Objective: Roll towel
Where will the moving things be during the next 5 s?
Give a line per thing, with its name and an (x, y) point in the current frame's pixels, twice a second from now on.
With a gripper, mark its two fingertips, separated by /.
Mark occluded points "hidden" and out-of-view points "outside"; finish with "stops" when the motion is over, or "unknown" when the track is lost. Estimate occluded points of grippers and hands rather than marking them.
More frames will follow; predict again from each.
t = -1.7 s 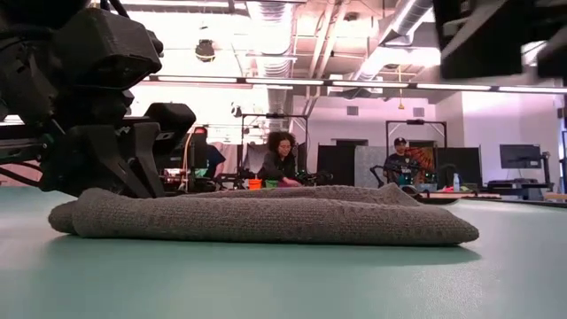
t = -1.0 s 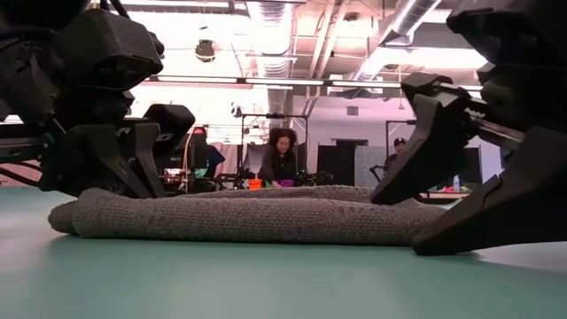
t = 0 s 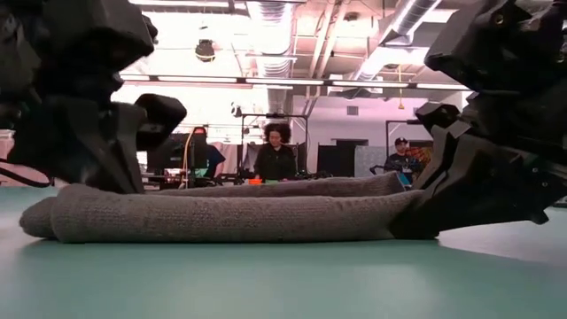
grey towel: (229, 212) (228, 212) (227, 212) (227, 212) (227, 212) (231, 211) (242, 211) (247, 197) (258, 171) (293, 167) (318, 177)
left gripper: (132, 202)/(146, 200) (88, 186)/(116, 175) (44, 171)/(86, 149) (0, 155)/(56, 123) (40, 219)/(100, 171) (65, 237)/(127, 194) (96, 230)/(120, 207) (89, 189)/(105, 172) (97, 143)/(114, 130) (132, 150)/(149, 137) (176, 150)/(190, 140)
right gripper: (391, 230)/(399, 215) (389, 230)/(397, 214) (387, 230)/(396, 214) (385, 229)/(395, 213) (385, 229)/(395, 213) (385, 229)/(395, 213) (383, 231)/(392, 213) (392, 199)/(396, 179) (416, 140)/(410, 124) (468, 127)/(450, 117) (481, 157)/(456, 145)

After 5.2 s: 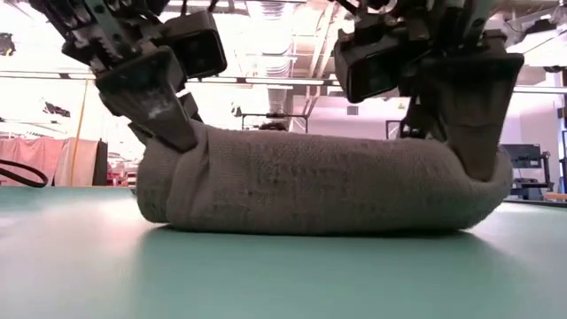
grey towel: (322, 183) (312, 189) (306, 196) (300, 201) (289, 200) (285, 198) (285, 198) (291, 198) (298, 195) (283, 191) (278, 189)
left gripper: (191, 147)/(202, 139) (196, 171)/(193, 170) (203, 186)/(186, 191) (207, 193)/(172, 201) (178, 196)/(171, 195) (182, 144)/(189, 139) (204, 150)/(212, 146) (221, 187)/(231, 184) (226, 195)/(237, 193) (211, 184)/(221, 183) (199, 106)/(208, 103)
right gripper: (480, 180)/(454, 166) (438, 179)/(421, 170) (413, 191)/(402, 183) (401, 210)/(392, 199) (393, 210)/(385, 200) (392, 211)/(384, 200) (392, 211)/(384, 200) (397, 206)/(389, 196) (413, 177)/(403, 172) (383, 192)/(377, 185) (381, 201)/(375, 192)

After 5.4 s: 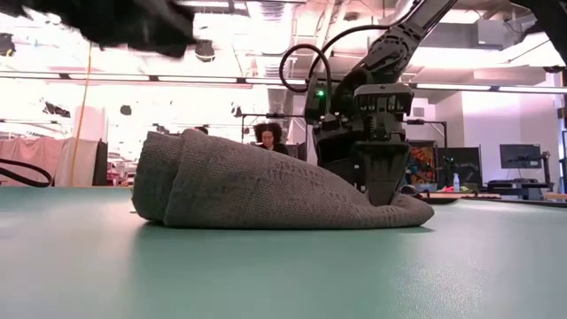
grey towel: (273, 188) (273, 190) (271, 200) (267, 207) (263, 208) (262, 207) (262, 205) (261, 205) (259, 205) (262, 205) (264, 205)
left gripper: (190, 43)/(197, 39) (225, 137)/(233, 131) (222, 185)/(230, 181) (205, 199)/(213, 197) (196, 201)/(205, 198) (192, 201)/(201, 198) (188, 202)/(197, 199) (184, 202)/(194, 200) (180, 204)/(190, 201) (170, 205)/(182, 202) (165, 206)/(176, 203)
right gripper: (379, 207)/(374, 198) (379, 207)/(374, 198) (375, 206)/(371, 197) (370, 205)/(366, 196) (379, 184)/(371, 177) (409, 136)/(389, 131) (439, 87)/(407, 85) (450, 99)/(411, 89) (431, 201)/(394, 168) (431, 152)/(391, 135) (441, 111)/(395, 101)

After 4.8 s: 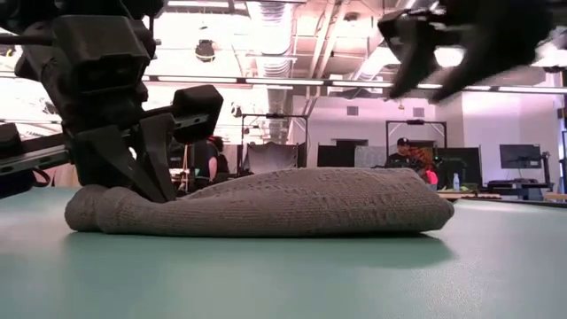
grey towel: (264, 205) (264, 205) (264, 205) (263, 206) (258, 207) (244, 208) (234, 206) (239, 202) (250, 199) (289, 200) (302, 200)
left gripper: (164, 206)/(175, 203) (166, 206)/(177, 203) (167, 206)/(179, 203) (168, 206)/(180, 203) (169, 206)/(180, 203) (169, 206)/(181, 203) (163, 205)/(175, 202) (148, 204)/(160, 201) (146, 195)/(159, 192) (201, 157)/(210, 152) (231, 171)/(240, 167)
right gripper: (433, 100)/(391, 97) (452, 127)/(401, 107) (471, 154)/(411, 117) (461, 190)/(399, 144) (426, 221)/(368, 183) (402, 223)/(365, 198) (381, 212)/(371, 197) (395, 187)/(381, 175) (409, 169)/(393, 159) (423, 175)/(410, 165) (431, 176)/(417, 166)

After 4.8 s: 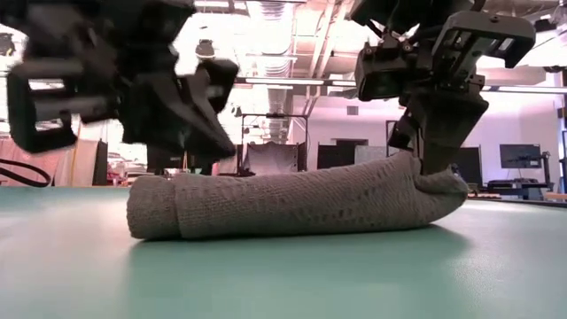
grey towel: (297, 200) (310, 199) (301, 191) (292, 183) (285, 184) (284, 185) (284, 186) (285, 191) (286, 199) (283, 199) (282, 197)
left gripper: (228, 156)/(236, 152) (235, 194)/(245, 191) (227, 198)/(238, 194) (219, 200)/(230, 196) (216, 189)/(227, 185) (244, 150)/(254, 145) (272, 111)/(281, 105) (265, 144)/(274, 139) (243, 184)/(252, 180) (222, 192)/(232, 189) (216, 192)/(226, 188)
right gripper: (426, 176)/(414, 166) (439, 176)/(423, 166) (418, 176)/(406, 168) (398, 180)/(391, 172) (387, 192)/(382, 184) (386, 193)/(381, 184) (386, 194)/(381, 185) (385, 194)/(381, 185) (385, 194)/(380, 185) (378, 179)/(374, 173) (399, 176)/(392, 170)

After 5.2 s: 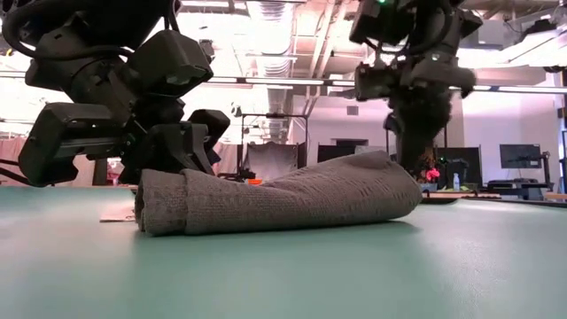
grey towel: (281, 197) (281, 197) (270, 197) (271, 195) (271, 196) stops
left gripper: (214, 191)/(223, 188) (211, 192)/(221, 189) (189, 195)/(202, 191) (183, 193)/(197, 189) (186, 192)/(199, 188) stops
right gripper: (408, 175)/(399, 168) (349, 150)/(343, 147) (356, 177)/(350, 173) (406, 183)/(397, 177) (380, 177)/(370, 172) (364, 174)/(353, 169) (389, 166)/(374, 160) (413, 98)/(378, 93) (394, 212)/(353, 180) (390, 175)/(351, 149) (391, 216)/(356, 185)

